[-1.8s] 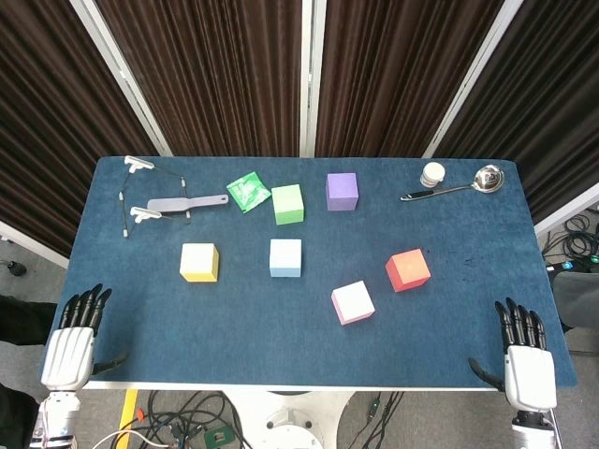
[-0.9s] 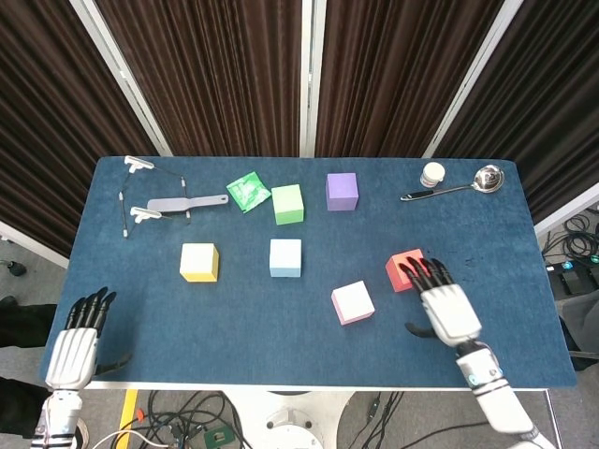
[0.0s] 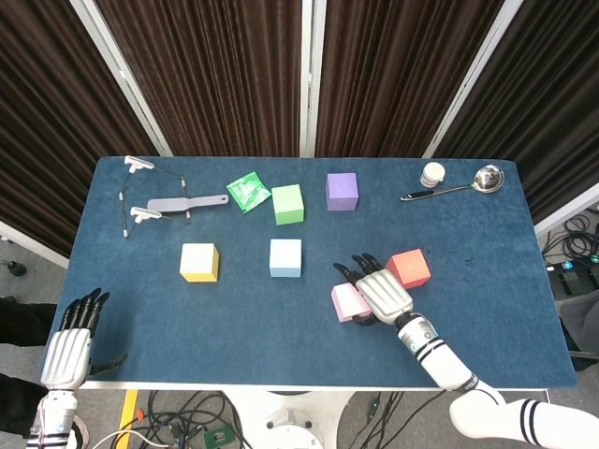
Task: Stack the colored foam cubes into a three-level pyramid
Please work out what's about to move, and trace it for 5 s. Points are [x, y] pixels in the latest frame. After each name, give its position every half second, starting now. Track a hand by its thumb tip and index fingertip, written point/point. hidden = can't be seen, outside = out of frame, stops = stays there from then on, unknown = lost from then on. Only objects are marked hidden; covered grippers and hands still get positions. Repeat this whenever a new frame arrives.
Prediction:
pink foam cube: [352, 300] [354, 267] [338, 256] [321, 254] [315, 255] stops
right robot hand: [354, 318]/[334, 264] [355, 285]/[341, 230] [339, 272]/[326, 218] [321, 269]/[307, 217] [314, 270]/[299, 218] [312, 269]/[298, 218] [311, 269]/[297, 219] [310, 270]/[296, 219] [310, 271]/[296, 220] [312, 270]/[297, 220] [351, 270]/[336, 214]

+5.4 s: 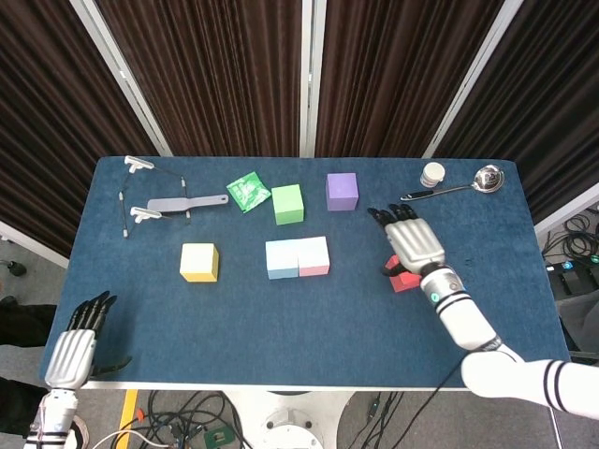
red foam cube: [408, 270] [408, 270] [408, 270] [408, 270] [403, 263] [382, 254] [351, 251] [344, 253] stops
left robot hand: [131, 357]/[116, 297] [139, 353]/[125, 291] [140, 352]/[126, 291] [141, 352]/[128, 291] [141, 352]/[129, 291] [141, 354]/[128, 293] [139, 358]/[124, 297] stops
right robot hand: [382, 269]/[368, 210] [424, 291]/[408, 235] [421, 291]/[400, 239] [411, 287]/[390, 236] [402, 279]/[385, 226] [379, 268]/[366, 214] [345, 266]/[328, 212] [339, 268]/[319, 214] [337, 268]/[318, 215] [339, 268]/[319, 217] [347, 268]/[328, 215]

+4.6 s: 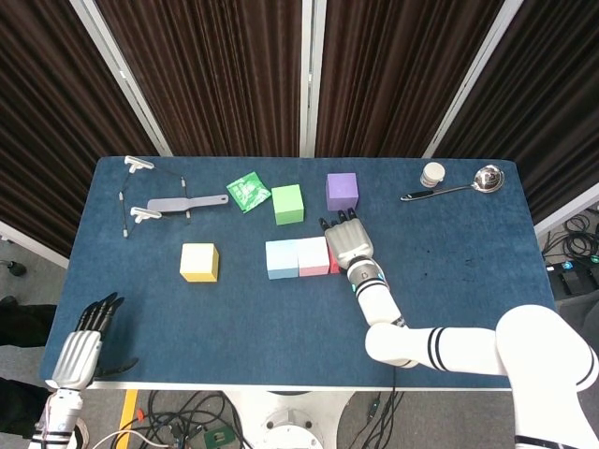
right robot hand: [340, 269]/[320, 218] [348, 268]/[329, 214] [381, 254]/[375, 199] [371, 253]/[365, 200] [362, 253]/[355, 200] [359, 254]/[349, 202] [357, 254]/[345, 203] [358, 253]/[349, 201] [366, 237]/[361, 181] [356, 219]/[355, 163] [337, 214]/[336, 161]

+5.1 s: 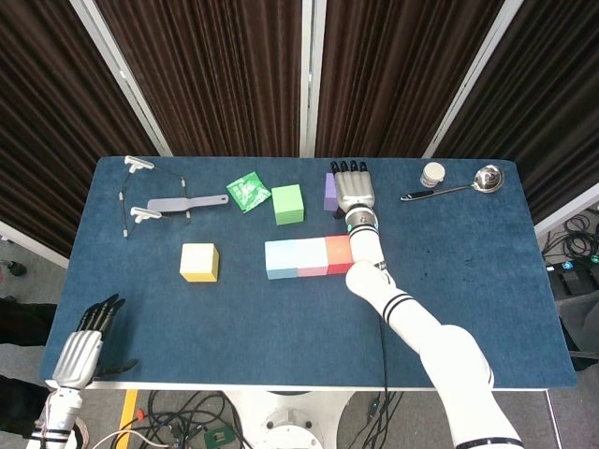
purple foam cube: [339, 192] [339, 193] [343, 184] [319, 172] [316, 210] [332, 229] [342, 239] [335, 241] [331, 243] stops
right robot hand: [334, 214]/[332, 162] [329, 210]/[328, 161] [334, 196]/[335, 151] [314, 188]/[312, 133] [312, 226]/[306, 165] [327, 246]/[321, 187] [337, 254]/[330, 199] [332, 255]/[323, 200] [328, 256]/[316, 202] stops

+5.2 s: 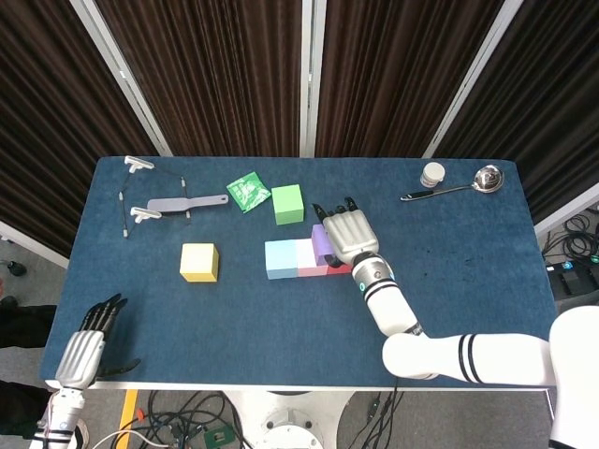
left robot hand: [139, 360]/[127, 299] [139, 360]/[127, 300] [139, 361]/[127, 300] [139, 363]/[126, 301] [139, 362]/[126, 301] [139, 362]/[126, 301] [139, 362]/[126, 301] [138, 361]/[124, 299] [129, 354]/[113, 290] [137, 277]/[126, 211] [214, 227]/[219, 166]
right robot hand: [325, 256]/[313, 204] [326, 256]/[314, 203] [328, 255]/[318, 201] [324, 256]/[313, 203] [323, 257]/[313, 205] [322, 256]/[311, 204] [323, 258]/[311, 205] [326, 259]/[315, 204] [335, 259]/[325, 199] [402, 272]/[405, 202] [445, 294]/[464, 224]

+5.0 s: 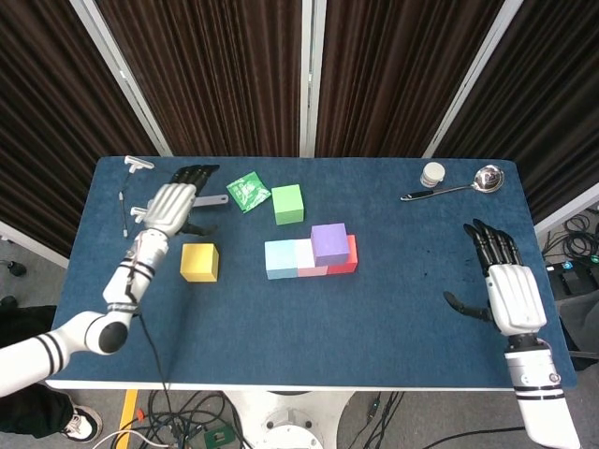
left robot hand: [214, 227]/[219, 166] [258, 223]/[263, 165] [267, 219]/[265, 165] [275, 217]/[270, 165] [279, 215]/[272, 165] [277, 210]/[271, 167] [277, 210]/[272, 167] [280, 212]/[277, 169] [282, 213]/[279, 170] stops
right robot hand: [445, 294]/[464, 224] [445, 273]/[465, 201] [443, 268]/[463, 196] [447, 267]/[467, 196] [447, 267]/[467, 198] [448, 267]/[469, 198] [447, 268]/[468, 200] [448, 268]/[468, 200] [451, 267]/[470, 200] [452, 267]/[473, 201] [454, 268]/[475, 203]

